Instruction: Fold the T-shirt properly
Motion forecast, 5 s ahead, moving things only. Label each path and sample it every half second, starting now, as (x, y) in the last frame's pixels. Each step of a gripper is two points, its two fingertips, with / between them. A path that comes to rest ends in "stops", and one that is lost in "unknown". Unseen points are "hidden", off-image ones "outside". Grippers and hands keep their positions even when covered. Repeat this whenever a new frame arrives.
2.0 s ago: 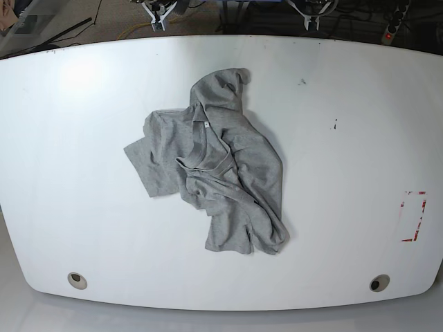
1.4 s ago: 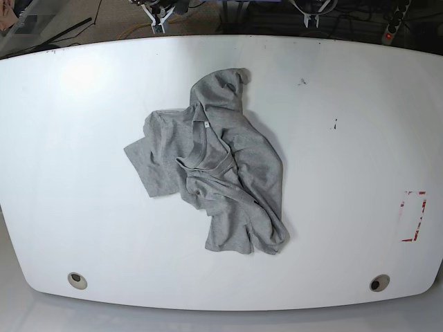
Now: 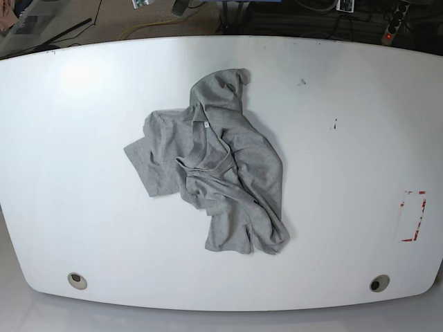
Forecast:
grey T-shirt: (217, 163) (217, 163) (217, 163) (217, 163) (217, 163) (217, 163) (218, 167) (217, 181) (211, 210) (179, 246) (168, 264)
robot's left gripper: (340, 6)/(338, 6) (354, 32)/(351, 32) (366, 56)/(342, 53) (374, 63)/(350, 60) (375, 72)/(350, 70) (373, 97)/(348, 93) (357, 106)/(333, 99) (349, 105)/(324, 98) (305, 131)/(281, 121) (276, 167)/(252, 156) (258, 188)/(235, 179)
robot's right gripper: outside (132, 28)/(122, 30) (133, 81)/(120, 83) (161, 109)/(139, 119) (174, 127)/(155, 135) (217, 112)/(201, 122) (223, 125)/(222, 126) (211, 180)/(209, 181) (191, 242)/(190, 244) (174, 313)/(172, 315) outside

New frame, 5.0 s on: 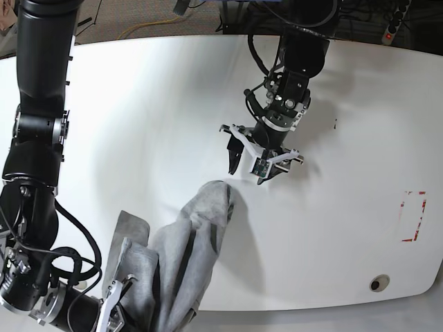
grey T-shirt: (168, 264) (159, 263) (159, 265) (160, 262) (161, 258) (163, 255) (163, 254) (163, 253) (166, 253) (187, 262) (204, 254)
robot's left gripper: (258, 188)/(235, 179) (247, 208)/(225, 199) (224, 203)/(204, 191) (211, 193)/(210, 193) (226, 205)/(225, 205) (255, 193)/(242, 185) (238, 201)/(206, 182) (226, 205)/(212, 197) (241, 207)/(240, 206) (297, 261)/(295, 260) (319, 259)/(317, 259)
robot's right gripper: outside outside outside outside outside outside outside outside (116, 316)/(115, 316) outside (110, 311)/(109, 311)

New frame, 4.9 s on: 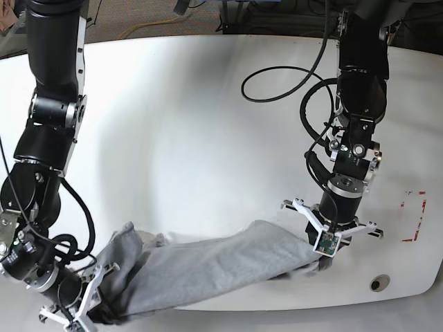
grey T-shirt: (204, 270) (201, 193) (216, 154) (235, 130) (235, 129) (235, 129) (235, 129) (235, 129) (235, 129) (238, 128) (245, 125)
robot's left gripper: (322, 271)/(320, 270) (330, 197)/(329, 197) (344, 139)/(343, 139) (359, 133)/(358, 132) (359, 131)/(358, 130) (358, 128)/(356, 127) (358, 131)/(357, 131) stops
robot's right gripper: (109, 329)/(108, 330) (112, 223)/(110, 224) (133, 143)/(132, 143) (149, 111)/(137, 114) (178, 135)/(164, 141) (213, 147)/(201, 151) (224, 146)/(212, 149) (194, 156)/(179, 159) (221, 145)/(207, 150) (207, 147)/(193, 150) (231, 137)/(216, 142)

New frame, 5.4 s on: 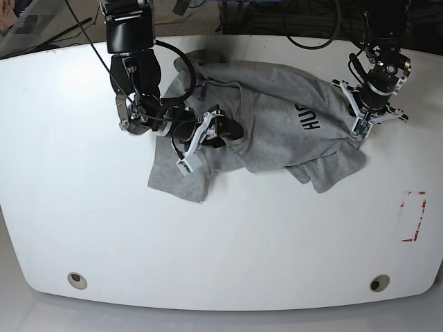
grey T-shirt: (251, 122) (251, 122) (251, 122) (241, 129) (236, 149) (250, 219) (224, 252) (201, 227) (195, 203) stops
robot's left gripper: (358, 131)/(357, 131) (358, 131)/(357, 131) (358, 131)/(357, 130) (359, 134)/(358, 134) (354, 182)/(353, 181) (376, 248)/(375, 247) outside (379, 259)/(378, 259) (328, 198)/(303, 185) (353, 212)/(321, 208) (325, 204)/(297, 206)
robot's right gripper: (238, 138)/(224, 144) (249, 130)/(235, 136) (251, 135)/(237, 141) (239, 151)/(238, 152) (197, 198)/(195, 199) (157, 299)/(155, 301) outside (122, 284)/(120, 286) (136, 193)/(134, 194) (137, 190)/(136, 191) (140, 189)/(138, 190)

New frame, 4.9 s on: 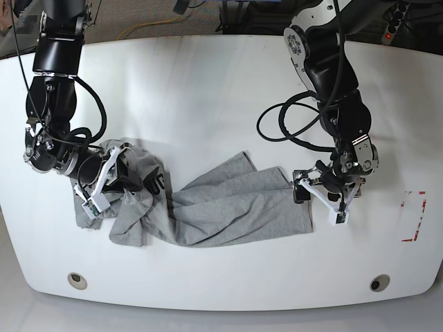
grey T-shirt: (194, 203) (195, 203) (197, 203) (223, 192) (244, 227) (253, 296) (246, 283) (231, 205) (226, 164) (227, 148) (227, 148)
robot's left gripper: (333, 205)/(303, 206) (315, 204)/(289, 209) (306, 206)/(304, 206) (368, 213)/(367, 213) (416, 268)/(414, 268) outside (431, 277)/(429, 277) (392, 181)/(390, 181) (387, 138)/(386, 137) (388, 117)/(365, 103) (419, 146)/(393, 133)
robot's right gripper: (139, 189)/(137, 190) (141, 189)/(139, 190) (138, 190)/(136, 191) (108, 198)/(106, 199) (104, 273)/(102, 274) outside (80, 288)/(79, 289) (101, 175)/(99, 176) (91, 128)/(85, 129) (97, 93)/(88, 94) (100, 113)/(89, 114)

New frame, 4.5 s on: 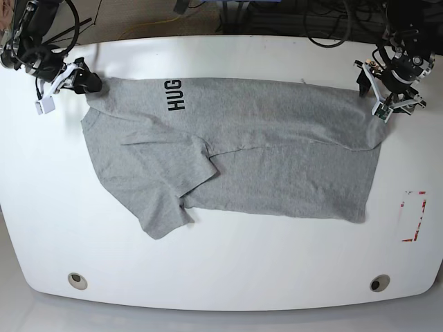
grey T-shirt: (227, 148) (227, 148) (230, 142) (236, 131) (241, 120) (244, 115) (244, 115) (244, 115) (244, 115) (244, 115) (244, 120)
robot's left gripper: (387, 116)/(365, 103) (417, 143)/(392, 130) (405, 127)/(382, 116) (415, 112)/(394, 103) (411, 85)/(389, 72) (416, 97)/(392, 84) (435, 125)/(410, 114) (436, 160)/(411, 156) (402, 185)/(377, 186) (388, 189)/(361, 192) (366, 192)/(364, 192)
robot's right gripper: (98, 92)/(89, 93) (100, 111)/(89, 113) (103, 113)/(91, 114) (101, 81)/(89, 82) (92, 90)/(79, 93) (110, 142)/(98, 143) (124, 163)/(109, 164) (147, 167)/(140, 167) (144, 166)/(143, 166) (144, 166)/(143, 166) (143, 172)/(142, 172)

